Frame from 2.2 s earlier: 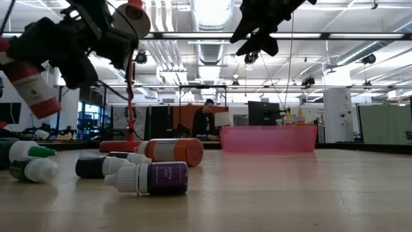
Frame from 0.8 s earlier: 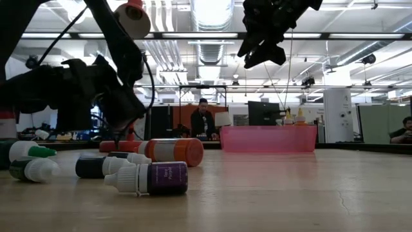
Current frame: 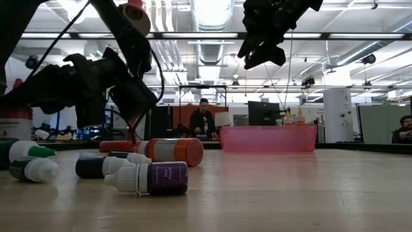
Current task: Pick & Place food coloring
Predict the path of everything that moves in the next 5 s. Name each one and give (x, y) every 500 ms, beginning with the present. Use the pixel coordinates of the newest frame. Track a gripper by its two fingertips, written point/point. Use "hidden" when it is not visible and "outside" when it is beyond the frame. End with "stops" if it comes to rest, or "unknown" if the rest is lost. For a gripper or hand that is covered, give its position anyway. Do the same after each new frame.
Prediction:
red food coloring bottle: (17, 126) (34, 126) (36, 125) (39, 125) (41, 125) (41, 125) (41, 125) (41, 125) (61, 115) (139, 90) (201, 93)
robot's left gripper: outside/(1, 111) (14, 117)/(18, 113) (56, 114)/(58, 111) (145, 86)/(149, 84) (92, 53)/(108, 44) (40, 80)/(60, 76) (35, 100)/(56, 97) (34, 106)/(51, 104) (45, 103)/(55, 101) (137, 77)/(143, 75) (206, 76)/(210, 74)
robot's right gripper: (239, 58)/(245, 68) (241, 61)/(247, 71) (243, 66)/(249, 76) (243, 66)/(249, 75) (243, 66)/(248, 75) (242, 66)/(249, 76) (243, 67)/(249, 77) (243, 68)/(250, 78) (244, 68)/(250, 78) (264, 43)/(271, 52) (286, 47)/(294, 55)

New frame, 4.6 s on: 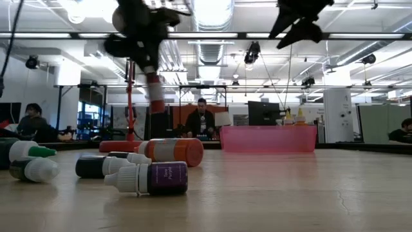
red food coloring bottle: (154, 86) (209, 94) (226, 107) (230, 123) (216, 128) (211, 130) (217, 131) stops
pink plastic bin: (268, 139) (268, 139) (268, 139) (268, 139) (256, 139) (249, 139) stops
yellow food coloring bottle: (288, 131) (288, 131) (288, 131) (288, 131) (279, 131) (274, 131) stops
amber food coloring bottle: (300, 131) (300, 131) (300, 131) (300, 131) (289, 131) (283, 131) stops
robot's left gripper: (151, 76)/(156, 73) (209, 78)/(214, 76) (228, 87)/(232, 85) (224, 110)/(228, 109) (211, 117)/(215, 116) (206, 118)/(211, 117) (208, 122)/(213, 121) (201, 113)/(205, 112) (153, 97)/(156, 97) (77, 121)/(82, 123) (37, 138)/(42, 143)
robot's right gripper: (269, 41)/(276, 49) (287, 48)/(295, 57) (288, 54)/(297, 61) (282, 62)/(292, 69) (281, 63)/(291, 70) (282, 64)/(292, 70) (282, 64)/(292, 70) (283, 65)/(293, 71) (284, 67)/(294, 72) (285, 71)/(294, 75) (285, 71)/(294, 75)

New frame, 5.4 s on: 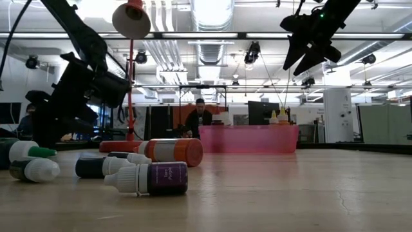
small dark dropper bottle with white cap: hidden hidden hidden hidden hidden (55, 153) (55, 152) (55, 152) (55, 152) (55, 152) (66, 147)
robot's left gripper: (37, 143)/(42, 148) (25, 141)/(29, 146) (23, 145)/(28, 150) (27, 148)/(32, 153) (46, 150)/(51, 153) (49, 151)/(54, 154) (55, 152)/(60, 154) (63, 151)/(67, 153) (57, 151)/(60, 153) stops

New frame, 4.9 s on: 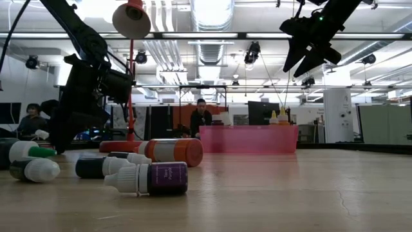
small dark dropper bottle with white cap: (55, 151) (109, 129) (196, 53) (209, 51) (223, 48) (241, 67) (258, 104) (262, 142) (261, 145) stops
robot's left gripper: (56, 151)/(58, 152) (115, 128)/(117, 128) (199, 50)/(200, 47) (228, 12)/(228, 8) (234, 37)/(234, 35) (244, 74)/(244, 72) (263, 90)/(265, 89) (266, 140)/(267, 140) (262, 144)/(264, 144) (250, 155)/(255, 155) (220, 153)/(223, 154)
robot's right gripper: (284, 72)/(294, 77) (284, 72)/(294, 77) (270, 57)/(277, 66) (240, 32)/(242, 42) (241, 29)/(243, 40) (268, 59)/(263, 66) (289, 72)/(286, 80) (287, 73)/(285, 80) (287, 74)/(285, 81) (290, 76)/(284, 83) (276, 118)/(268, 122)

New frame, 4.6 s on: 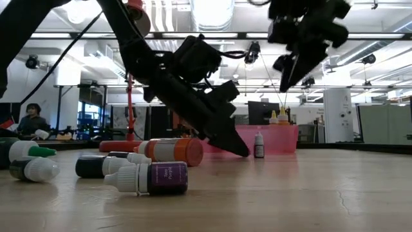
small dark dropper bottle with white cap: (259, 146) (259, 146) (259, 146) (259, 146) (259, 146) (246, 123) (229, 93) (233, 111) (237, 129) (240, 140) (241, 142)
robot's left gripper: (243, 155)/(246, 156) (210, 149)/(214, 150) (172, 150)/(176, 151) (169, 151)/(173, 152) (169, 151)/(173, 152) (169, 151)/(173, 152) (180, 75)/(185, 70) (153, 32)/(157, 23) (138, 24)/(142, 14) (134, 32)/(138, 23) (135, 31)/(138, 22)
robot's right gripper: (290, 86)/(282, 92) (275, 125)/(267, 129) (262, 133)/(255, 136) (258, 140)/(255, 140) (261, 140)/(257, 141) (260, 140)/(257, 141) (229, 86)/(230, 86) (237, 99)/(238, 99) (237, 131)/(238, 131) (233, 135)/(234, 135) (234, 137)/(236, 138)

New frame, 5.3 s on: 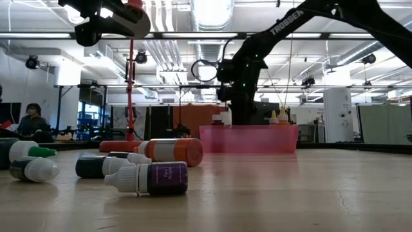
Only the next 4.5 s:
orange food coloring bottle: (167, 152) (167, 152) (167, 152) (167, 152) (167, 152) (167, 152) (172, 152) (179, 152) (183, 152) (188, 152)
robot's left gripper: (135, 31)/(138, 22) (134, 41)/(138, 33) (123, 90)/(121, 87) (135, 133)/(128, 133) (135, 157)/(127, 158) (139, 153)/(130, 153) (143, 153)/(134, 153) (155, 161)/(147, 162) (157, 160)/(150, 160) (172, 148)/(166, 146)
robot's right gripper: (234, 131)/(237, 132) (234, 105)/(235, 109) (241, 91)/(237, 96) (271, 98)/(266, 104) (275, 116)/(270, 121) (287, 133)/(282, 140) (229, 112)/(234, 122) (218, 126)/(229, 136) (208, 121)/(220, 132) (220, 135)/(229, 143)

